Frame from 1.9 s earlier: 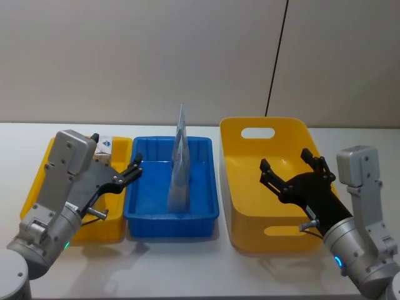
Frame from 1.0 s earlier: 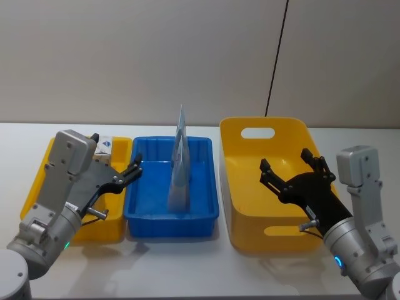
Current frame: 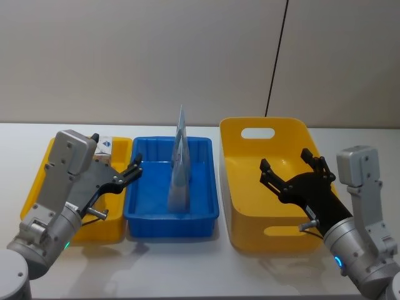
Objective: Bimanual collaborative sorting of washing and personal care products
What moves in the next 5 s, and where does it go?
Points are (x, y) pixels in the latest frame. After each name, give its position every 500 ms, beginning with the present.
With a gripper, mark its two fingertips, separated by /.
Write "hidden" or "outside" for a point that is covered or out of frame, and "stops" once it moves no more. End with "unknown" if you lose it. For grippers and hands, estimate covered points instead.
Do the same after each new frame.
white tissue pack: (91, 191) (91, 191) (91, 191) (91, 191) (91, 191) (90, 190) (89, 190) (87, 190) (86, 187) (86, 183) (86, 179)
robot's left gripper: (97, 136)/(137, 156) (90, 150)/(131, 168) (79, 164)/(118, 180) (73, 169)/(111, 184) (69, 172)/(106, 186) (67, 175)/(103, 188) (66, 177)/(102, 190) (73, 180)/(95, 188) (76, 181)/(91, 187) (78, 180)/(93, 186) (79, 165)/(94, 172)

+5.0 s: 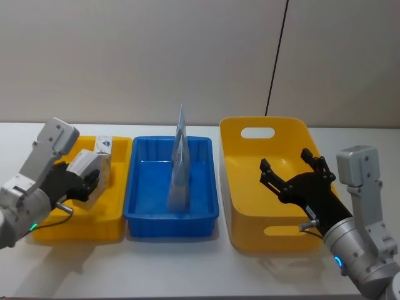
white tissue pack: (86, 179) (92, 157) (106, 144) (130, 143) (158, 149) (173, 155) (180, 158) (187, 161) (189, 180) (189, 205) (189, 217)
robot's left gripper: (79, 165)/(94, 172) (83, 140)/(97, 151) (102, 124)/(114, 139) (129, 123)/(138, 139) (160, 130)/(167, 148) (181, 137)/(186, 156) (187, 140)/(192, 159) (189, 141)/(193, 160) (195, 158)/(196, 179) (198, 187)/(195, 209) (198, 197)/(194, 219)

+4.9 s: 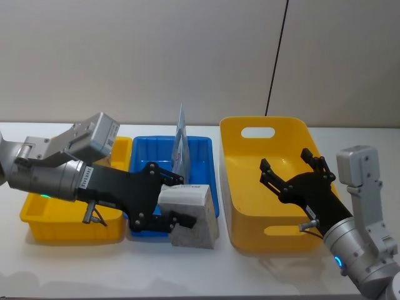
robot's right gripper: (264, 161)/(304, 150) (261, 164)/(300, 151) (249, 176)/(285, 156) (240, 197)/(269, 170) (238, 227)/(259, 190) (241, 274)/(249, 224) (236, 293)/(238, 237) (223, 265)/(232, 213) (212, 252)/(224, 202) (205, 244)/(219, 198) (197, 248)/(210, 203)

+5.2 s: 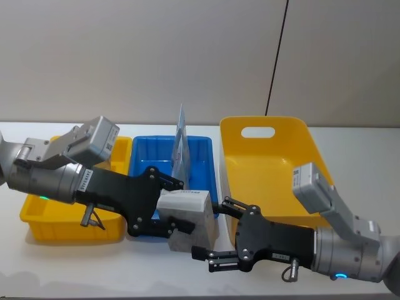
white tissue pack: (187, 222) (187, 222) (187, 222) (187, 222) (187, 221) (192, 216) (207, 200) (228, 177) (248, 152) (260, 142) (272, 131)
robot's left gripper: (198, 202)/(193, 224) (198, 202)/(193, 224) (198, 202)/(193, 224) (198, 202)/(193, 224) (200, 192)/(191, 235) (196, 182)/(187, 234) (179, 159)/(179, 210) (170, 146)/(174, 193) (169, 142)/(175, 188) (170, 141)/(177, 184) (173, 141)/(179, 185)
robot's right gripper: (193, 251)/(206, 205) (186, 252)/(199, 208) (185, 242)/(193, 217) (187, 239)/(192, 221) (187, 238)/(192, 222) (189, 235)/(195, 219) (204, 219)/(212, 205) (221, 193)/(231, 181) (238, 167)/(251, 158) (254, 149)/(268, 143) (264, 142)/(279, 138)

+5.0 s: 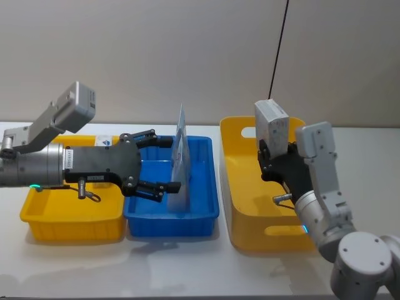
white tissue pack: (272, 131) (272, 134) (260, 151) (243, 175) stops
robot's left gripper: (173, 141)/(179, 185) (173, 141)/(180, 185) (173, 141)/(180, 185) (174, 141)/(180, 185) (174, 141)/(180, 185) (169, 137)/(178, 179) (160, 132)/(174, 172) (157, 131)/(172, 170) stops
robot's right gripper: (264, 142)/(279, 138) (266, 143)/(281, 140) (261, 145)/(286, 140) (254, 147)/(293, 139) (254, 147)/(293, 139) (244, 150)/(284, 140) (234, 152)/(273, 142) (219, 157)/(258, 145) (206, 162)/(242, 144) (200, 175)/(235, 155) (187, 185)/(222, 165)

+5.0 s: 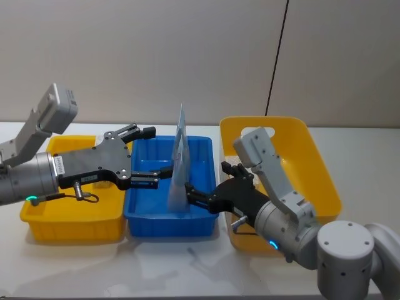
light blue refill pouch: (179, 177) (179, 177) (179, 177) (179, 177) (179, 177) (180, 177) (180, 176) (181, 175) (190, 161) (204, 138) (217, 116)
robot's right gripper: (187, 185)/(222, 165) (177, 184)/(213, 165) (169, 181)/(206, 163) (164, 179)/(200, 161) (160, 177)/(196, 159) (165, 172)/(188, 160) (173, 168)/(181, 164) (175, 167)/(179, 165) (187, 156)/(191, 154) (203, 128)/(208, 126) (226, 95)/(231, 93)

